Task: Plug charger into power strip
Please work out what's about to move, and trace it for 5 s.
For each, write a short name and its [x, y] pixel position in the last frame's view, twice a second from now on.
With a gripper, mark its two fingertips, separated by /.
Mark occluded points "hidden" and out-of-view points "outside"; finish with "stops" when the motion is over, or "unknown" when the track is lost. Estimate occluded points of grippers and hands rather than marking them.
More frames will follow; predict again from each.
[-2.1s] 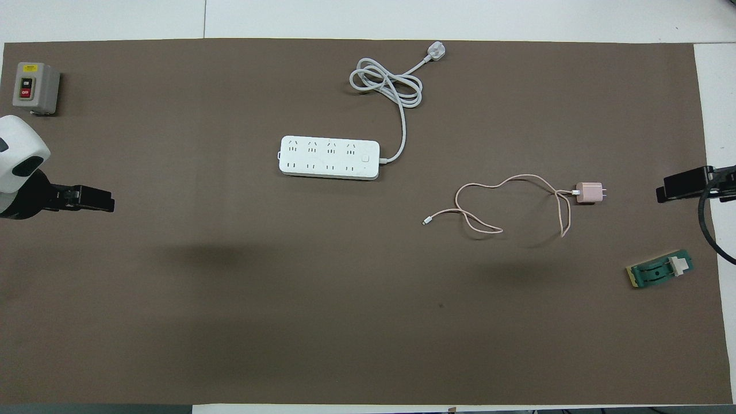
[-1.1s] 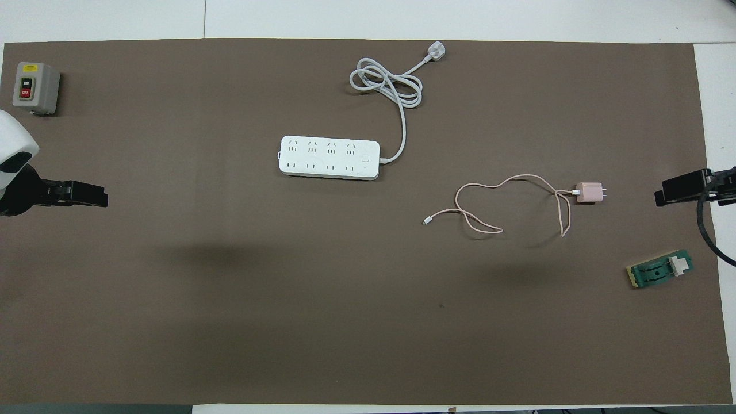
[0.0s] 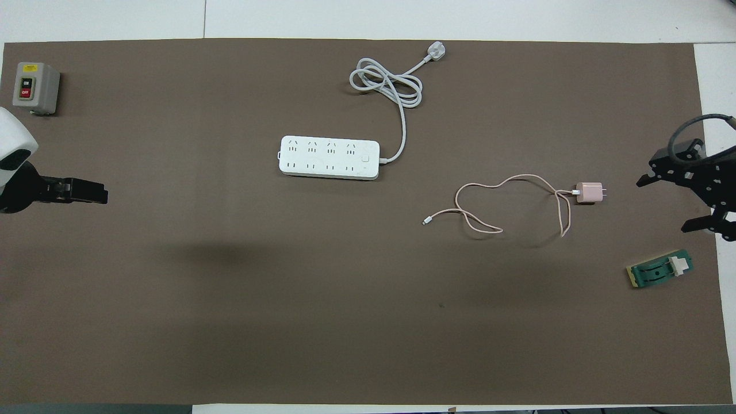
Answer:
pink charger with cable: [590, 192] [590, 192] [590, 192] [590, 192] [590, 192] [590, 192] [590, 192] [590, 192] [589, 195] [588, 186] [573, 167]
robot's left gripper: [101, 196]/[48, 196] [108, 196]/[56, 197] [134, 191]/[91, 197] [174, 190]/[147, 206] [177, 169]/[159, 191] [182, 159]/[174, 185] [198, 157]/[200, 181] [226, 168]/[234, 189] [250, 181]/[260, 198] [270, 195]/[279, 207] [280, 191]/[291, 201]
robot's right gripper: [683, 225]/[641, 183] [646, 217]/[627, 170] [631, 213]/[622, 169] [610, 209]/[602, 168] [604, 212]/[594, 172] [597, 212]/[590, 173] [597, 214]/[589, 175] [598, 216]/[590, 177] [595, 211]/[590, 185] [592, 197]/[589, 177] [582, 177]/[579, 156]

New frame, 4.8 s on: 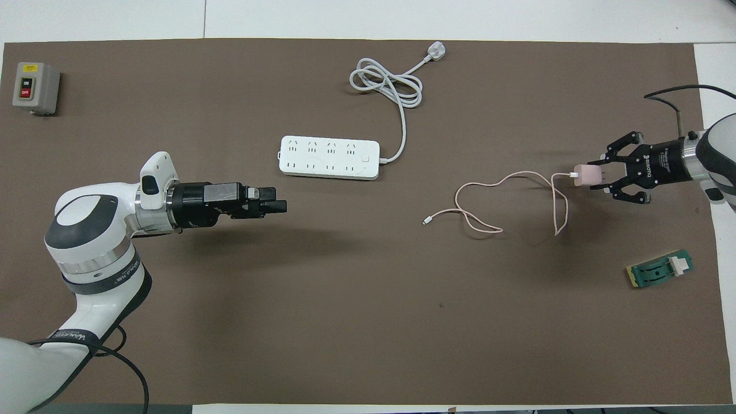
pink charger with cable: [588, 175] [556, 160] [496, 160] [427, 170] [374, 190] [353, 206] [348, 201] [340, 198] [332, 199] stops
robot's left gripper: [273, 193]/[284, 204] [285, 191]/[296, 201] [288, 193]/[298, 200] [297, 192]/[305, 199] [303, 188]/[310, 195] [308, 188]/[313, 195] [309, 188]/[313, 193] [317, 191]/[319, 196] [318, 192]/[320, 196] stops
robot's right gripper: [592, 186]/[590, 165] [559, 173]/[557, 150] [499, 174]/[496, 150] [431, 183]/[429, 159] [375, 199]/[375, 175] [359, 226]/[358, 202] [354, 214]/[355, 190] [344, 208]/[345, 184] [339, 214]/[339, 190] stops

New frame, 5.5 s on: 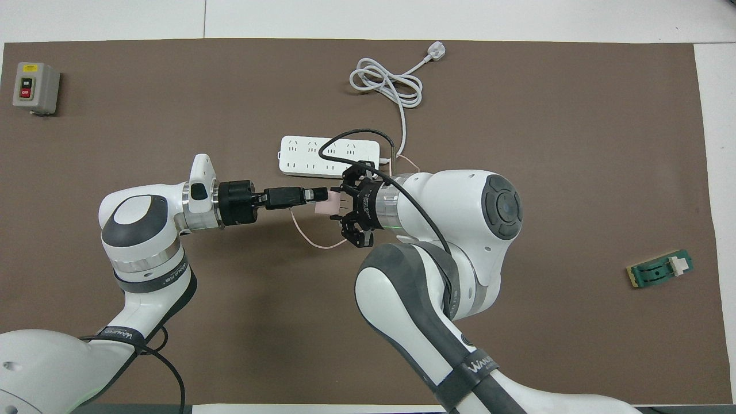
pink charger with cable: [328, 202] [329, 202] [327, 201] [300, 184] [259, 170] [225, 161] [206, 152] [190, 148] [168, 140] [158, 141] [151, 144]
robot's left gripper: [325, 191]/[325, 192] [325, 192]/[325, 193] [323, 190]/[323, 191] [304, 174]/[302, 175] [256, 160]/[251, 161] [222, 149]/[214, 153] [205, 140]/[195, 144] [195, 135]/[184, 139] [166, 122]/[153, 128] [158, 128]/[145, 136] [144, 127]/[134, 140]
robot's right gripper: [335, 215]/[335, 190] [337, 221]/[337, 183] [351, 216]/[348, 168] [412, 201]/[397, 154] [494, 201]/[460, 164] [612, 195]/[566, 177] [647, 198]/[593, 189] [678, 194]/[623, 191] [684, 189]/[629, 188] [686, 198]/[630, 196] [705, 198]/[648, 196]

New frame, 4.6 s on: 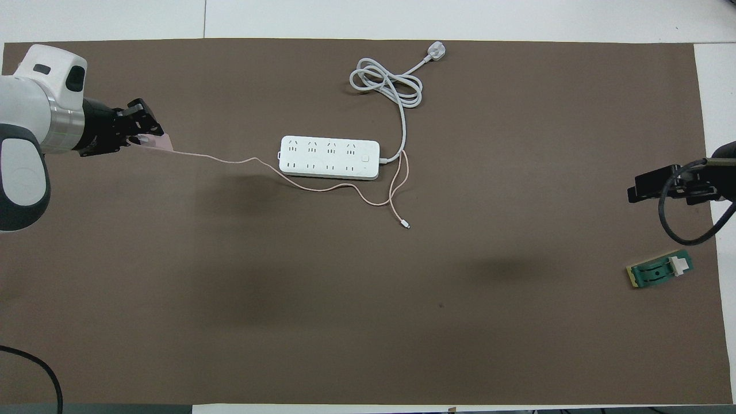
pink charger with cable: [156, 143] [149, 144] [142, 146] [150, 148] [181, 153] [212, 167] [237, 176] hidden hidden [290, 162] [292, 157]
robot's left gripper: [157, 129]/[145, 138] [141, 127]/[133, 140] [137, 134]/[129, 148] [140, 135]/[136, 151] [173, 141]/[171, 157] [197, 161]/[197, 176] [220, 166]/[220, 182] [252, 173]/[252, 189] [268, 170]/[268, 185] [279, 149]/[278, 164] [282, 147]/[281, 161]
robot's right gripper: [688, 198]/[633, 195] [709, 198]/[651, 195] [730, 195]/[672, 190] stops

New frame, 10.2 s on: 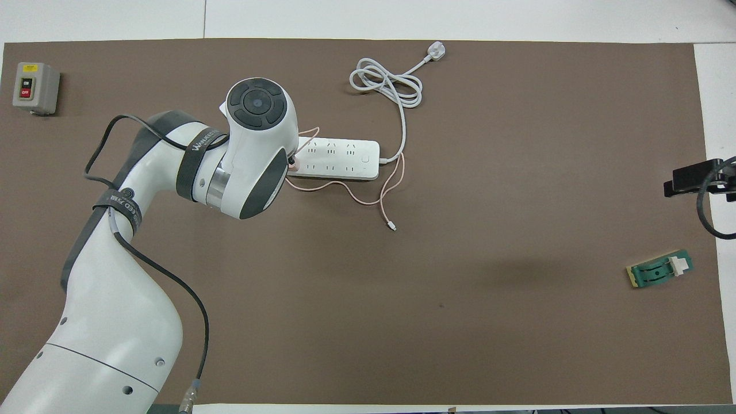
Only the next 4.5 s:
robot's left gripper: [280, 155]/[279, 168] [280, 155]/[279, 169] [281, 155]/[280, 169] [281, 155]/[280, 169] [282, 155]/[280, 169] [284, 158]/[281, 175] [283, 145]/[277, 187] [265, 131]/[256, 179] [187, 129]/[156, 176] [116, 147]/[62, 178]

